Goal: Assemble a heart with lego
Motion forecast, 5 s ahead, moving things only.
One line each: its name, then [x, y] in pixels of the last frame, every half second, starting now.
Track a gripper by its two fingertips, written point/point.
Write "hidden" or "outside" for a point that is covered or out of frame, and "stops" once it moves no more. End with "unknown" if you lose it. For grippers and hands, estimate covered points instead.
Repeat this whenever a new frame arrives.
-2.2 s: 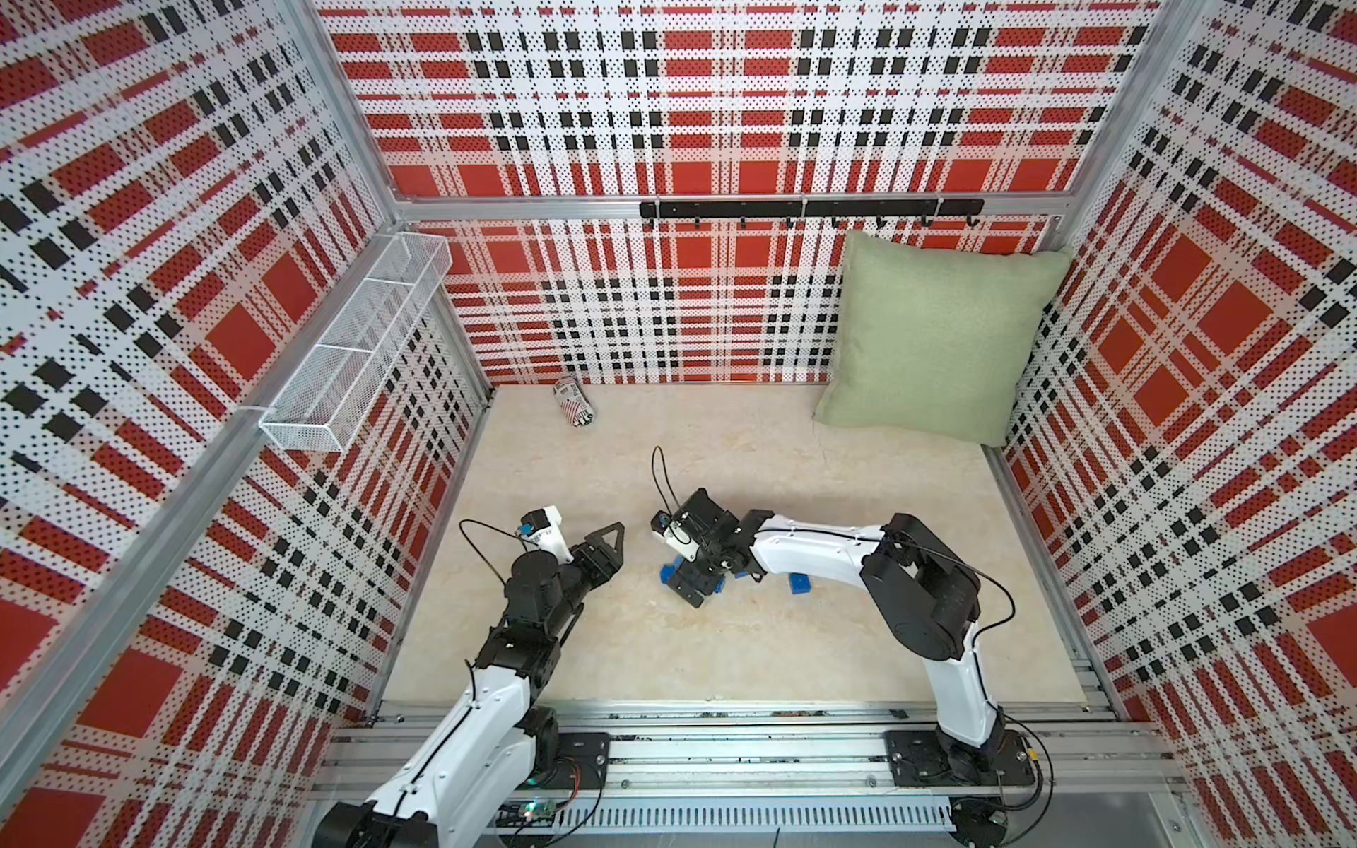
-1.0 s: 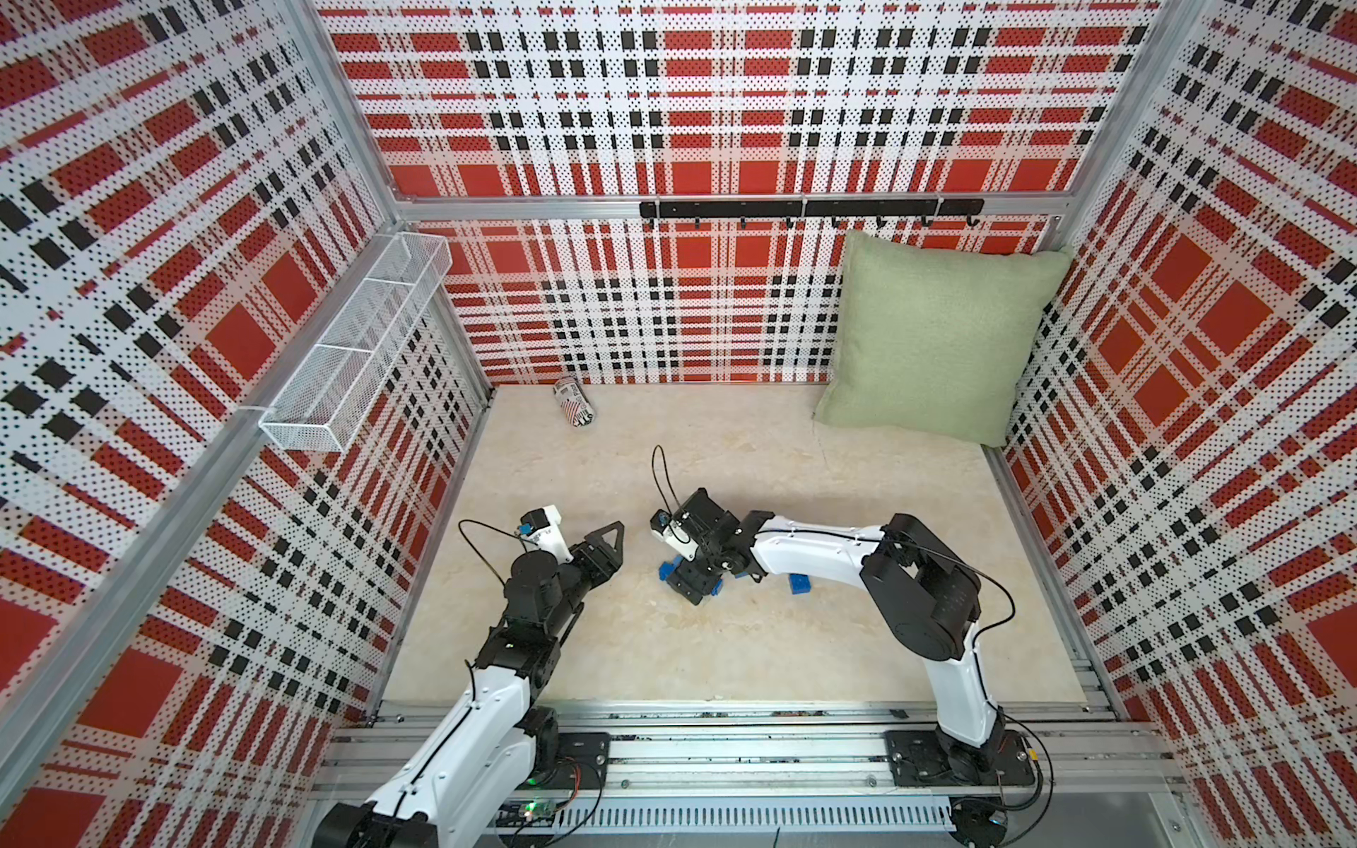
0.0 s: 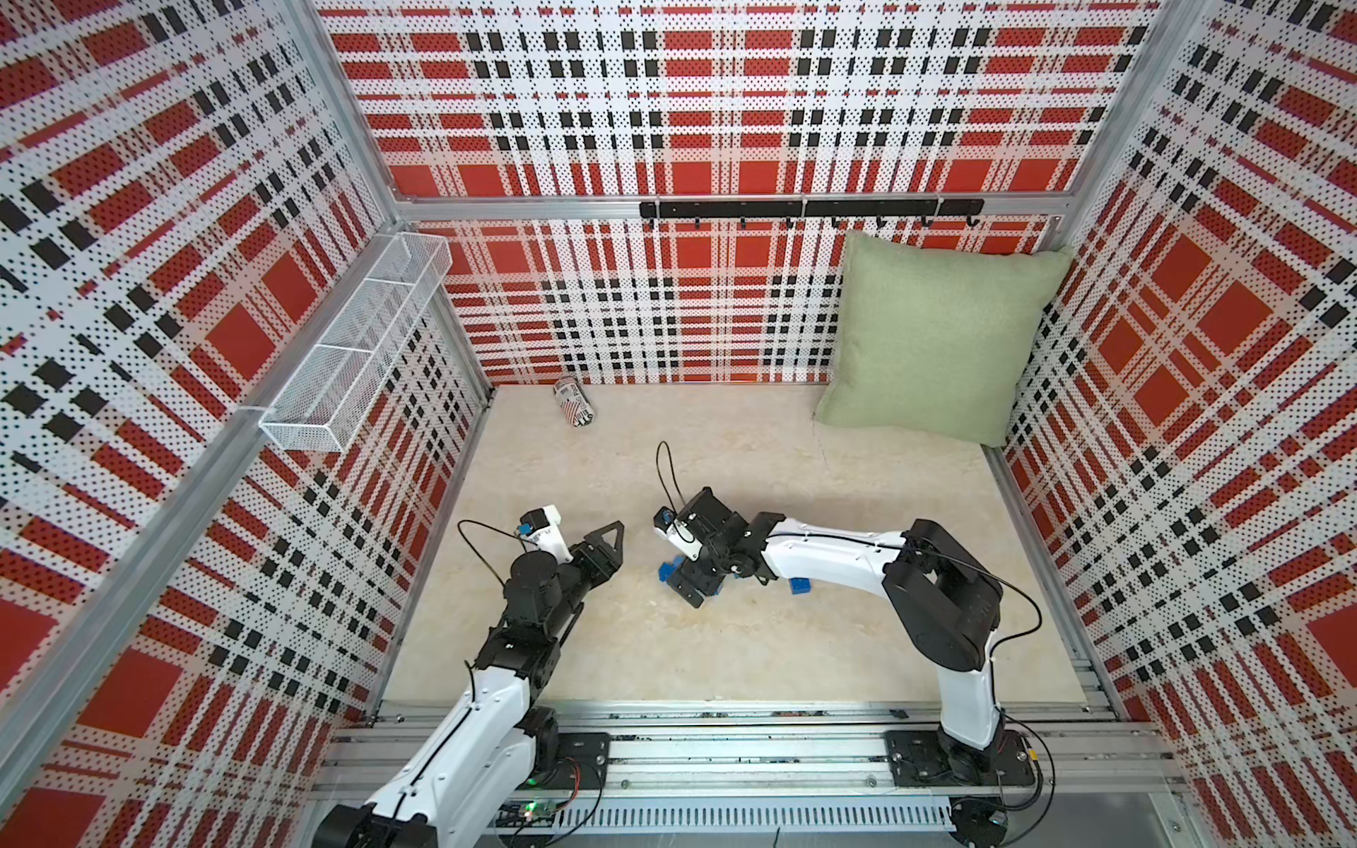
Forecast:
robot's left gripper: [599, 538]/[620, 524] [599, 538]/[620, 525] [599, 538]/[620, 525] [599, 538]/[620, 525] [600, 538]/[622, 525] [608, 540]/[630, 527] [646, 592]/[665, 580] [664, 592]/[681, 579] [679, 578]/[694, 567] [677, 576]/[692, 565] [670, 596]/[690, 582]
robot's right gripper: [675, 587]/[705, 546] [678, 594]/[708, 554] [677, 591]/[705, 555] [677, 590]/[705, 555] [673, 591]/[705, 553] [687, 569]/[724, 534] [698, 589]/[728, 559] [701, 588]/[721, 567] [699, 591]/[716, 572] [701, 596]/[723, 572] [703, 581]/[728, 557]

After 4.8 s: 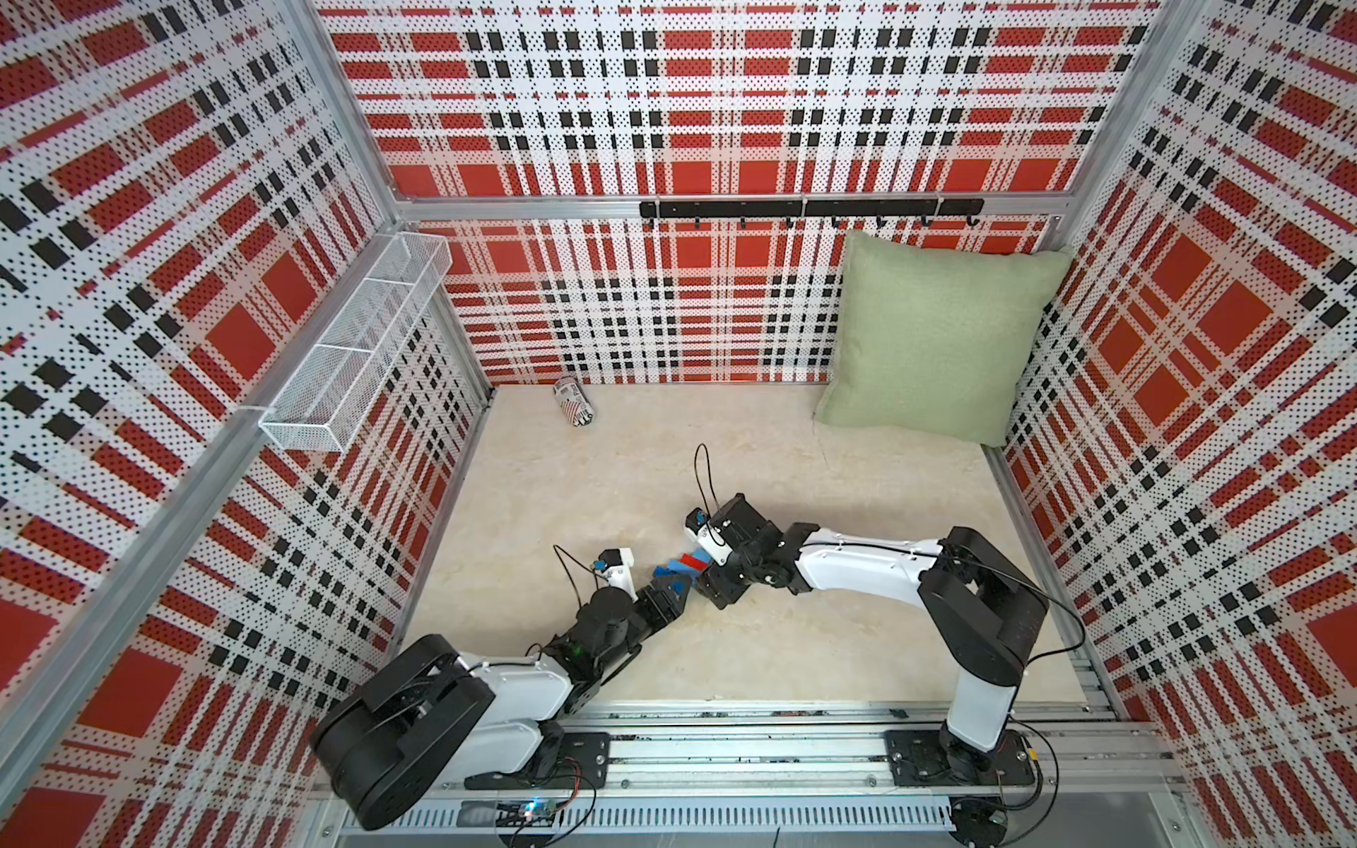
robot's left gripper: [671, 591]/[689, 578] [673, 583]/[692, 571] [666, 584]/[679, 575] [668, 584]/[677, 577] [676, 577]/[682, 572] [679, 573]/[685, 567] [672, 573]/[683, 564] [660, 570]/[674, 561] [659, 563]/[674, 554] stops
robot's right gripper: [699, 588]/[725, 561] [704, 563]/[727, 545] [698, 550]/[718, 542] [694, 559]/[709, 553] [699, 556]/[710, 551] [698, 555]/[710, 549] [694, 559]/[710, 551] [740, 528]/[770, 517] [801, 566]/[841, 554] [799, 551]/[824, 544] [803, 548]/[818, 542]

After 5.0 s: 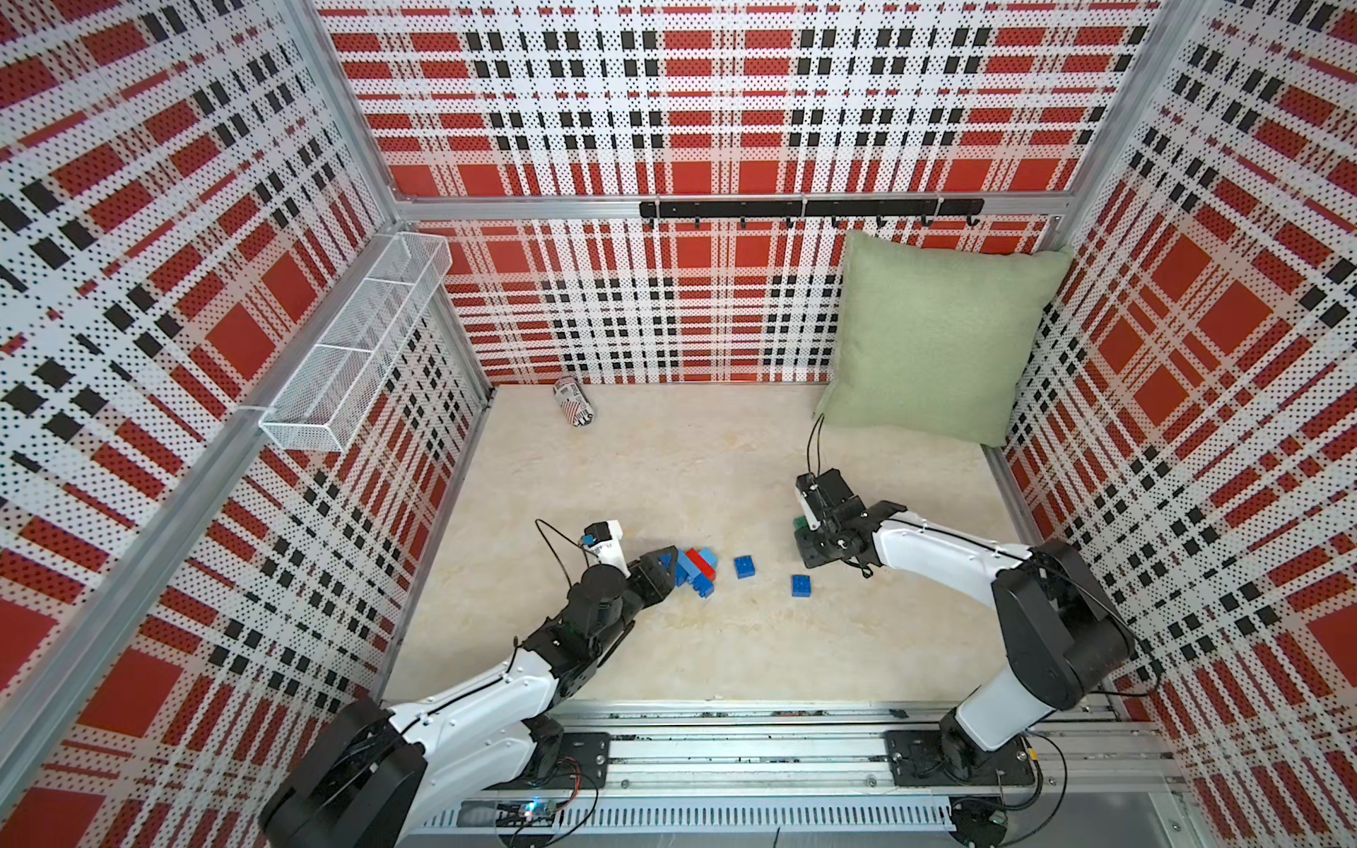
green lego brick: [806, 532] [755, 558] [744, 562] [736, 560] [732, 528] [733, 528] [734, 524] [723, 581] hidden hidden [711, 596]
robot's left gripper: [657, 559]/[676, 550] [690, 548]/[713, 543] [729, 551]/[747, 552] [735, 542]/[744, 542] [728, 526]/[735, 529] [736, 526]/[741, 530] [717, 515]/[730, 525] [630, 531]/[657, 518] [641, 538]/[667, 524] [661, 547]/[685, 537] [659, 549]/[683, 539]
robot's right gripper: [803, 548]/[819, 542] [758, 572]/[773, 560] [740, 572]/[754, 559] [729, 577]/[754, 552] [741, 554]/[756, 534] [740, 551]/[742, 540] [741, 542]/[745, 535] [724, 607]/[734, 598] [703, 618]/[713, 609] [718, 609]/[728, 600] [718, 610]/[726, 597]

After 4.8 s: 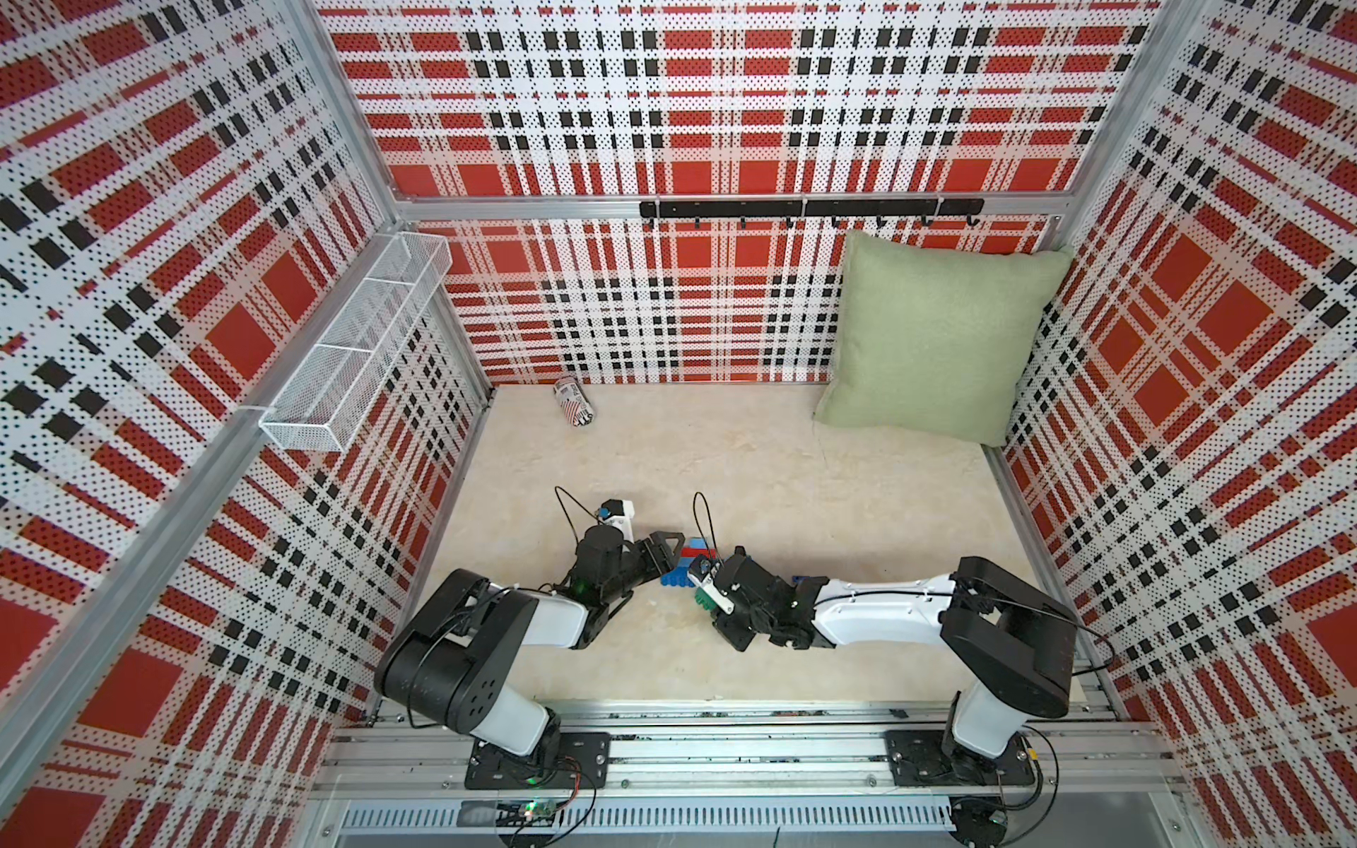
robot's right gripper: [715, 615]/[723, 604] [721, 611]/[734, 585] [736, 608]/[749, 587] [730, 608]/[743, 591] [709, 601]/[729, 582] [715, 601]/[736, 583] [722, 604]/[736, 593] [717, 596]/[731, 585] [712, 598]/[736, 575] [701, 584]/[726, 545] [697, 585]/[718, 545]

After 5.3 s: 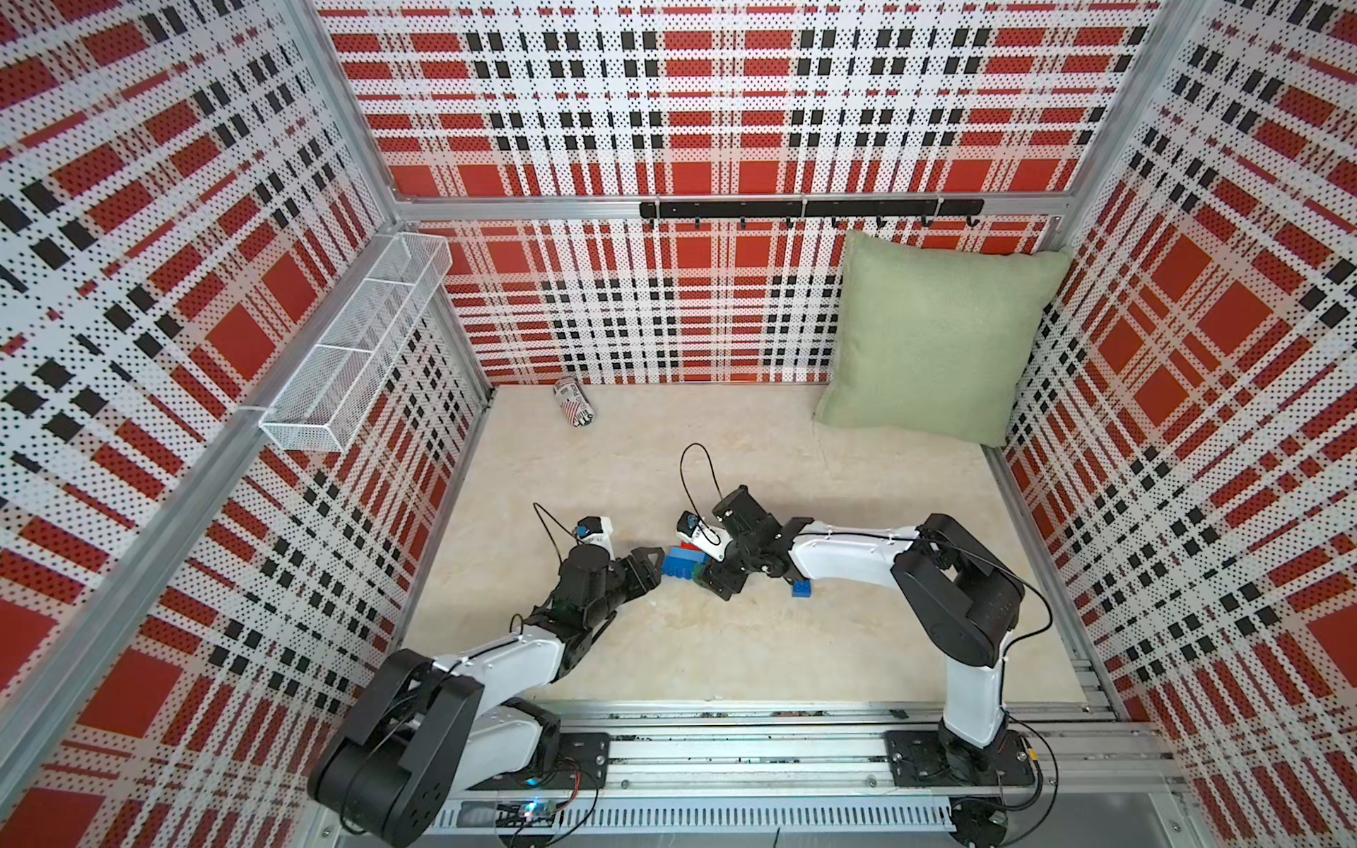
small blue lego brick: hidden hidden hidden hidden [744, 566] hidden hidden hidden hidden hidden [730, 534]
robot's left gripper: [635, 564]/[662, 552] [645, 544]/[672, 534] [653, 547]/[679, 538] [645, 539]/[672, 529] [633, 529]/[661, 519] [635, 535]/[663, 524] [646, 542]/[674, 535] [694, 568]/[718, 569] [725, 563]/[741, 567] [732, 559]/[740, 561] [722, 532]/[728, 535]
robot's right gripper: [698, 583]/[716, 547] [696, 578]/[710, 548] [693, 576]/[708, 547] [702, 575]/[730, 534] [742, 586]/[768, 563] [738, 574]/[755, 559] [740, 580]/[753, 568] [730, 582]/[743, 565] [728, 577]/[741, 560] [726, 573]/[747, 547] [739, 563]/[757, 534]

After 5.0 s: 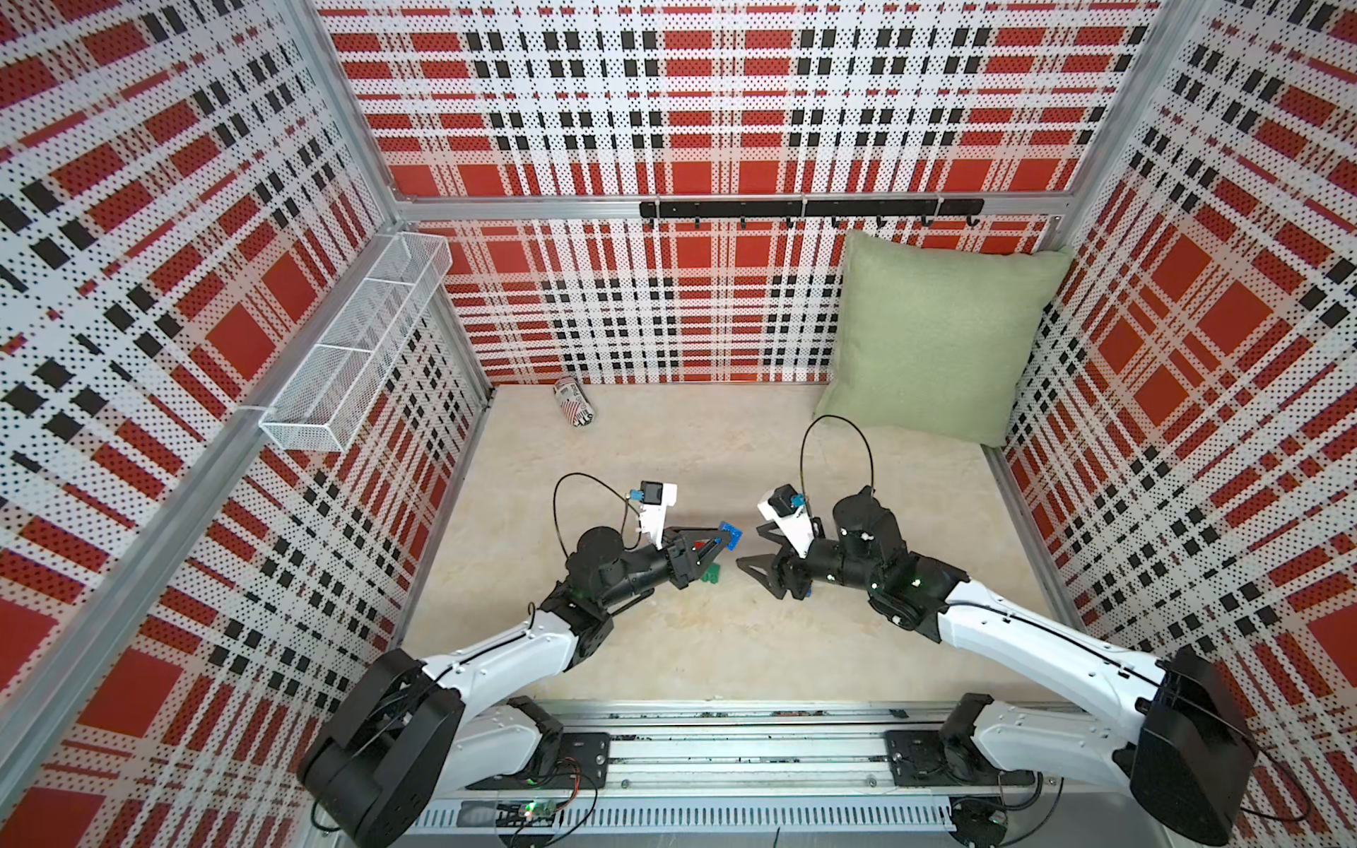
small blue lego brick: [729, 534] [734, 531] [736, 532] [738, 534] [718, 560] hidden hidden hidden [704, 587] stops
robot's left gripper: [722, 533]/[728, 536] [733, 531]/[738, 538] [736, 538]/[741, 546] [733, 531]/[742, 550] [642, 520]/[663, 514] [624, 556]/[650, 542] [629, 556]/[655, 542] [635, 557]/[661, 545] [642, 552]/[667, 541] stops
robot's right gripper: [738, 564]/[758, 533] [743, 565]/[746, 542] [743, 554]/[743, 539] [745, 546]/[746, 535] [718, 568]/[727, 557] [697, 603]/[705, 590] [700, 600]/[710, 585] [705, 599]/[722, 570] [723, 601]/[737, 581] [715, 591]/[732, 571] [717, 590]/[736, 565]

